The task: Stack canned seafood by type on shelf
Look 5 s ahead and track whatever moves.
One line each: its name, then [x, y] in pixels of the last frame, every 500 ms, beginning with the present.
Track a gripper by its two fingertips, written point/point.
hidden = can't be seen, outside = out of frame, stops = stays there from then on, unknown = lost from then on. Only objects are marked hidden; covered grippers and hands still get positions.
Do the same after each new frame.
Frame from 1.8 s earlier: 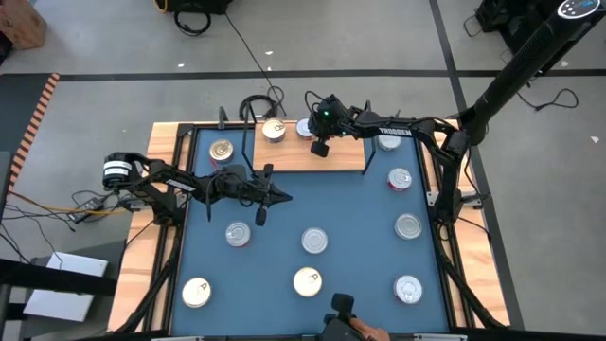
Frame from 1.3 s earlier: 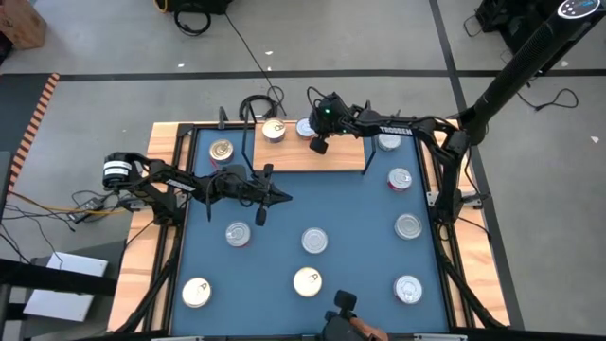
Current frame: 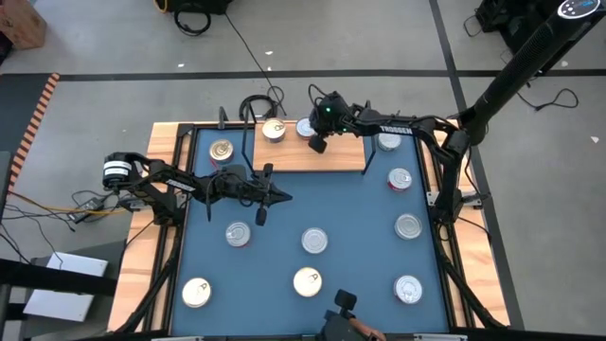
robot's right gripper: [310, 128]/[310, 128] [308, 126]/[308, 125] [310, 126]/[310, 126] [311, 127]/[311, 127] [311, 123]/[311, 123] [309, 129]/[309, 128] [309, 130]/[309, 129] [309, 131]/[309, 131] [305, 142]/[305, 142] [296, 153]/[296, 153] [304, 172]/[304, 172]

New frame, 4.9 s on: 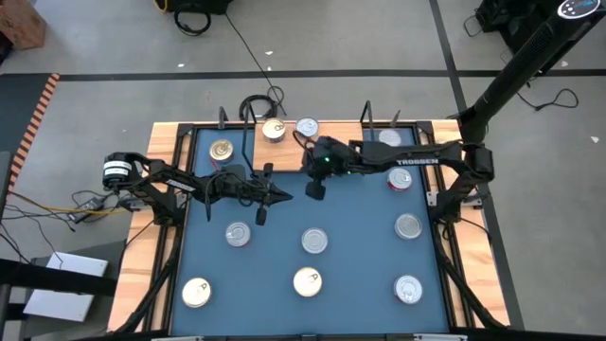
plain silver can: [408, 226] [408, 226] [408, 226] [408, 226] [408, 226] [408, 226] [408, 226] hidden [393, 200] [371, 205] [345, 212]
robot's right gripper: [301, 170]/[301, 170] [317, 191]/[317, 191] [329, 214]/[329, 214] [351, 217]/[352, 215] [382, 224]/[384, 220] [396, 235]/[399, 232] [391, 231]/[391, 231] [381, 224]/[381, 223] [395, 203]/[397, 201] [368, 208]/[368, 208] [350, 214]/[351, 213]

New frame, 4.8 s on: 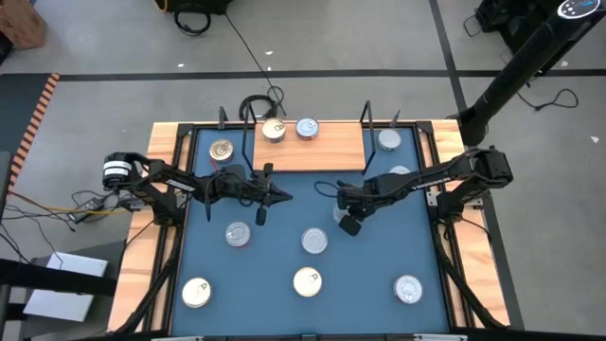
robot's right gripper: [352, 214]/[352, 214] [345, 213]/[345, 212] [340, 213]/[341, 212] [337, 213]/[338, 212] [335, 213]/[336, 212] [336, 222]/[337, 216] [332, 226]/[335, 213] [328, 225]/[330, 217] [341, 228]/[341, 227] [338, 232]/[338, 232] [339, 229]/[339, 226]

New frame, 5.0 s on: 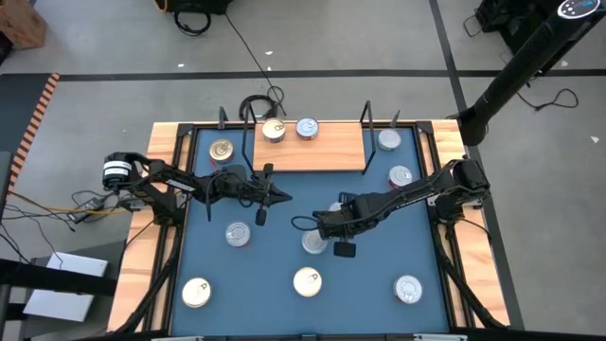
robot's right gripper: [339, 229]/[339, 226] [341, 230]/[341, 225] [345, 227]/[345, 222] [347, 224]/[347, 222] [341, 225]/[341, 225] [334, 219]/[334, 218] [337, 211]/[337, 206] [337, 218]/[337, 214] [334, 227]/[336, 219] stops

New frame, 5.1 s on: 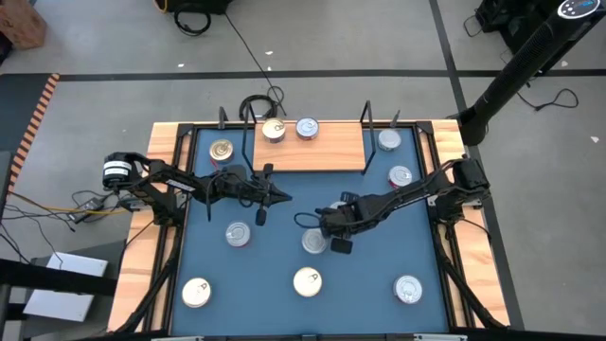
plain silver can: [341, 213] [340, 213] [337, 211] hidden hidden hidden hidden hidden [337, 212] [333, 212] [327, 211]
robot's right gripper: [337, 228]/[338, 220] [338, 225]/[339, 221] [335, 223]/[335, 223] [328, 224]/[328, 224] [335, 222]/[335, 221] [341, 219]/[342, 210] [339, 220]/[341, 208] [335, 206]/[338, 197] [348, 206]/[348, 205] [345, 219]/[345, 219] [333, 224]/[334, 222]

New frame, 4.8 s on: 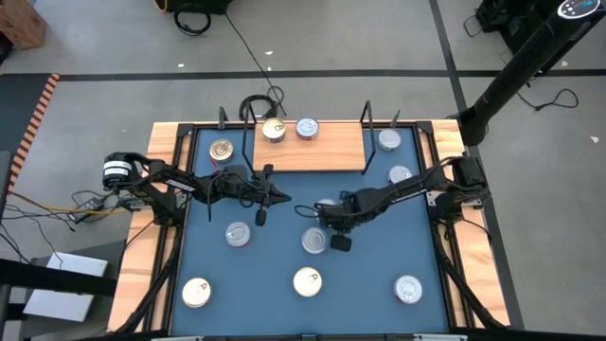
plain silver can: [327, 211] hidden hidden [328, 211] [331, 209] [335, 205] [334, 202] [332, 198] [329, 193] [321, 196] [316, 198]
robot's right gripper: [337, 226]/[337, 225] [331, 222]/[331, 216] [330, 202]/[331, 199] [335, 203]/[335, 203] [338, 203]/[338, 203] [339, 200]/[340, 199] [338, 194]/[338, 194] [334, 192]/[334, 192] [335, 196]/[335, 196] [340, 196]/[344, 191] [330, 203]/[332, 194]

